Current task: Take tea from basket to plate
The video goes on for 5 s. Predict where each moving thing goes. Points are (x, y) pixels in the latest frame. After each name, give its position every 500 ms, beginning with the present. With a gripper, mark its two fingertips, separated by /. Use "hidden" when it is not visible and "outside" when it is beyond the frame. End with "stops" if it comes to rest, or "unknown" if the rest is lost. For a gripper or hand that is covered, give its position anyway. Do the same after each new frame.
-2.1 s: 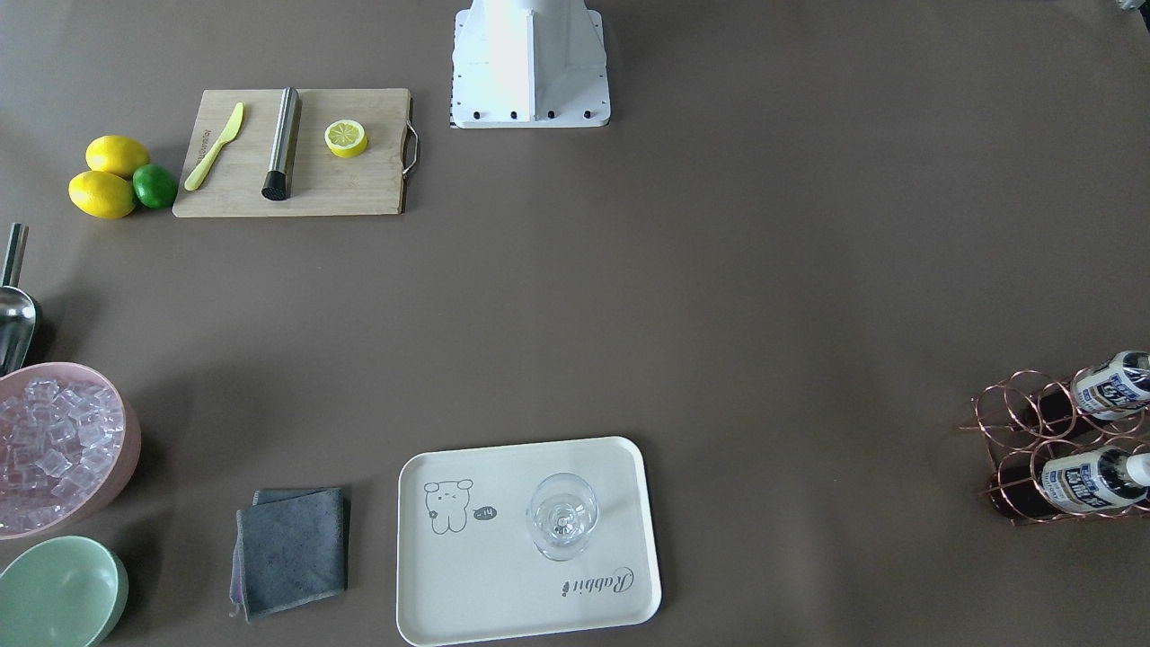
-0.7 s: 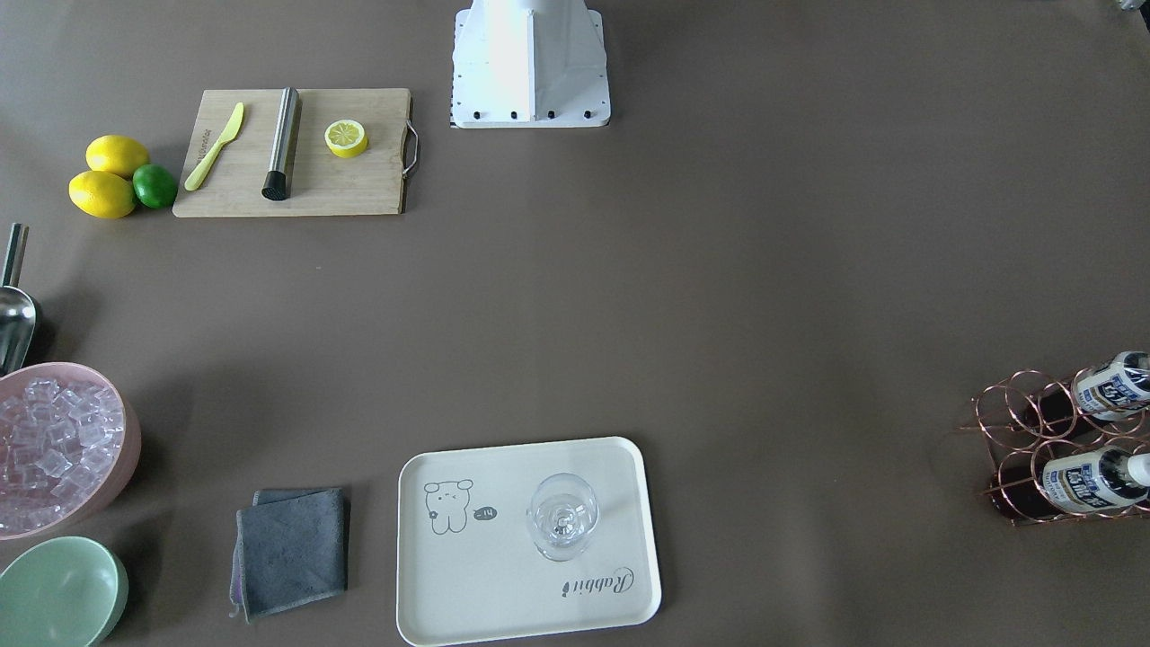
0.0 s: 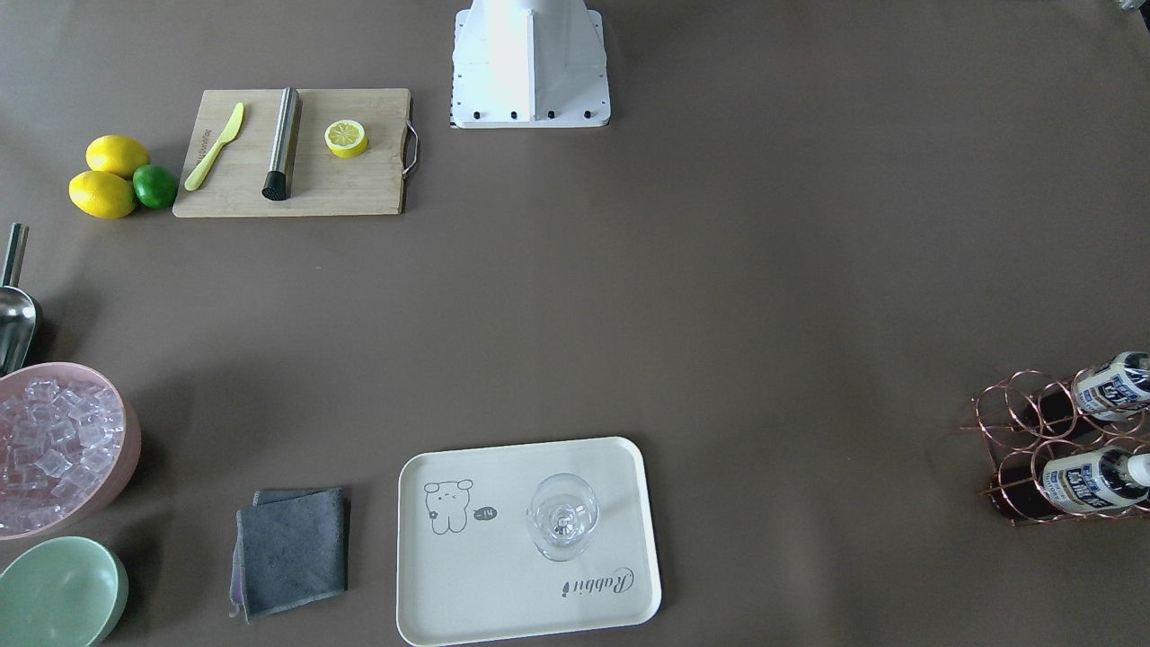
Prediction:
copper wire basket: (1089, 442) (1084, 422) (1078, 401) (996, 369) (869, 329) (751, 296) (663, 282) (574, 268) (536, 261) stops
white-capped tea bottle: (1075, 483) (1072, 466) (1068, 449) (973, 415) (824, 373) (690, 336) (598, 315) (507, 294) (467, 282) stops
white-capped tea bottle: (1101, 394) (1099, 375) (1097, 357) (1012, 327) (877, 289) (755, 257) (664, 243) (573, 228) (535, 221) stops
white-capped tea bottle: hidden hidden hidden hidden hidden (845, 329) (748, 310) (652, 291) (610, 283) stops
robot's left gripper: outside outside outside outside (1058, 261)/(1042, 241) (839, 239)/(830, 220) (652, 210)/(647, 193) (562, 185)/(559, 169) (546, 179)/(543, 163) stops
robot's right gripper: outside outside outside outside outside outside outside outside outside (125, 324)/(27, 368) (349, 285)/(276, 341)

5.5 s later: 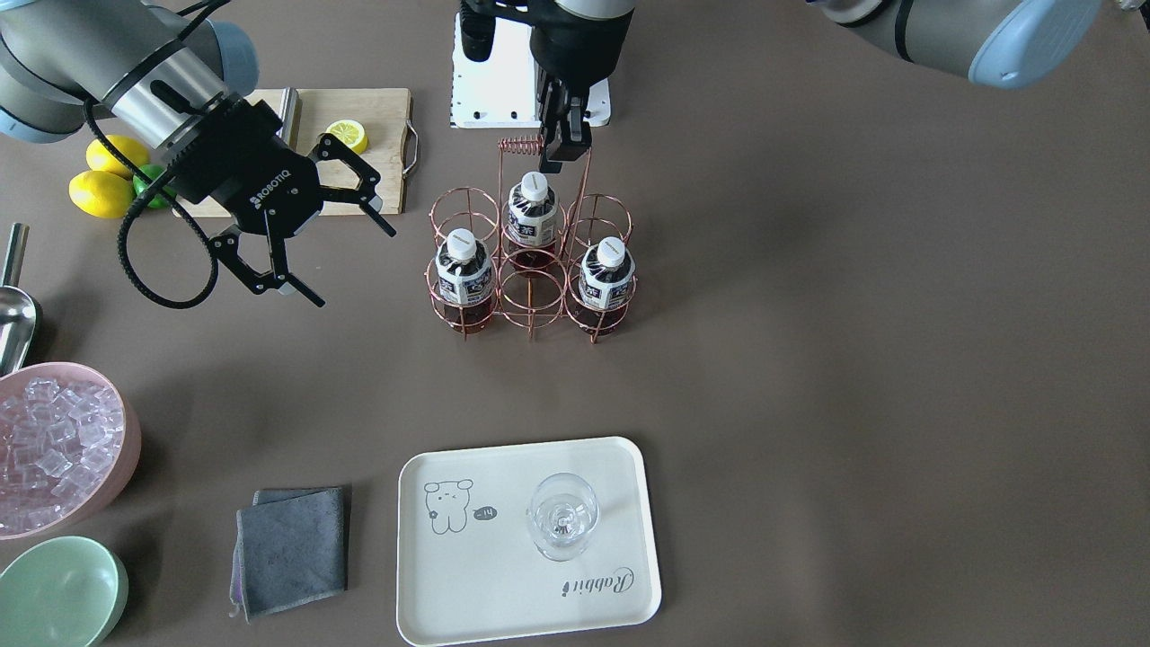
white-capped tea bottle: (462, 279) (462, 279) (462, 279) (463, 279) (464, 279) (464, 279) (459, 265) (454, 251) (412, 293) (352, 368) (390, 430)
robot's right gripper: (391, 238)/(327, 302) (436, 211)/(377, 274) (469, 203)/(414, 260) (485, 204)/(434, 257) (485, 217)/(437, 266) (487, 230)/(443, 274) (479, 248)/(458, 268) (472, 216)/(449, 237) (433, 196)/(401, 221) (351, 336)/(312, 362) (372, 497)/(336, 521)

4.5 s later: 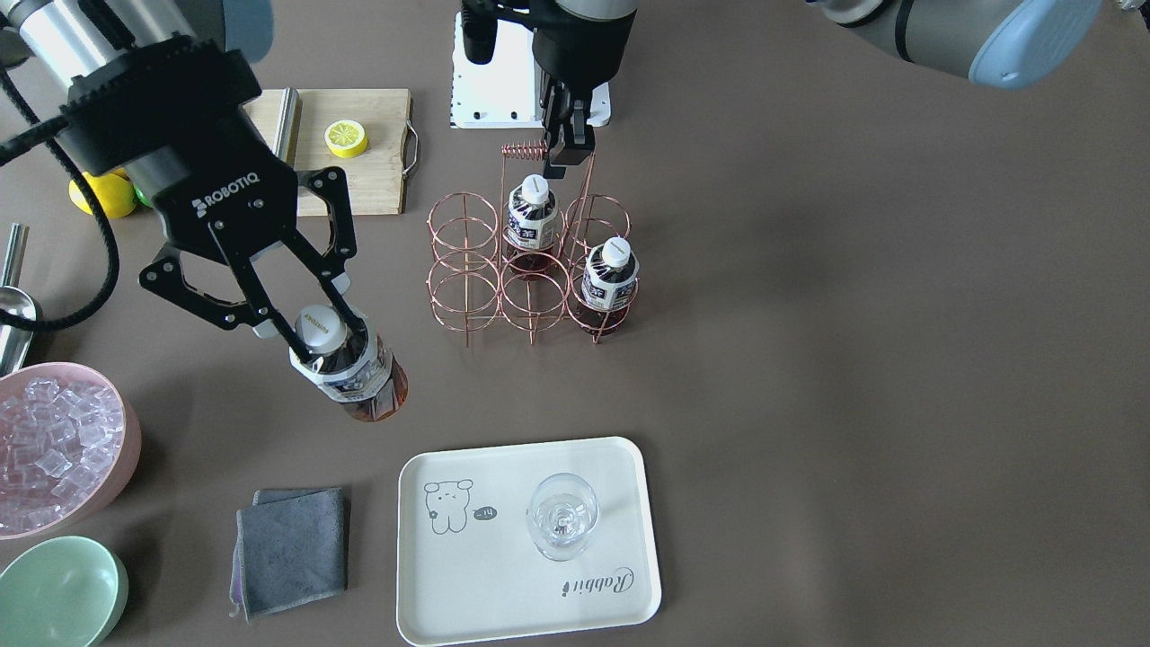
copper wire basket: (530, 261) (530, 261) (530, 261) (531, 261) (533, 263) (583, 283) (699, 321) (904, 372) (989, 401) (1060, 428) (1111, 446)
white-capped tea bottle: (350, 365) (388, 428) (425, 490) (450, 531) stops
white-capped tea bottle: (530, 221) (530, 221) (530, 221) (531, 223) (535, 226) (585, 245) (700, 282) (906, 334) (997, 362) (1074, 387) (1130, 405)
white-capped tea bottle: (607, 282) (607, 282) (607, 282) (609, 284) (614, 290) (671, 312) (799, 354) (1014, 414) hidden hidden hidden
robot's left gripper: (551, 186)/(549, 171) (551, 186)/(549, 170) (552, 187)/(549, 172) (552, 187)/(549, 171) (556, 183)/(553, 168) (616, 196)/(611, 180) (770, 232)/(761, 213) (1051, 302)/(1036, 280) outside outside outside
robot's right gripper: (354, 327)/(314, 352) (368, 494)/(331, 518) (452, 511)/(419, 531) (467, 517)/(436, 536) (466, 519)/(435, 537) (485, 498)/(414, 540) (498, 471)/(408, 526) (365, 397)/(254, 447) (136, 329)/(28, 345) outside outside

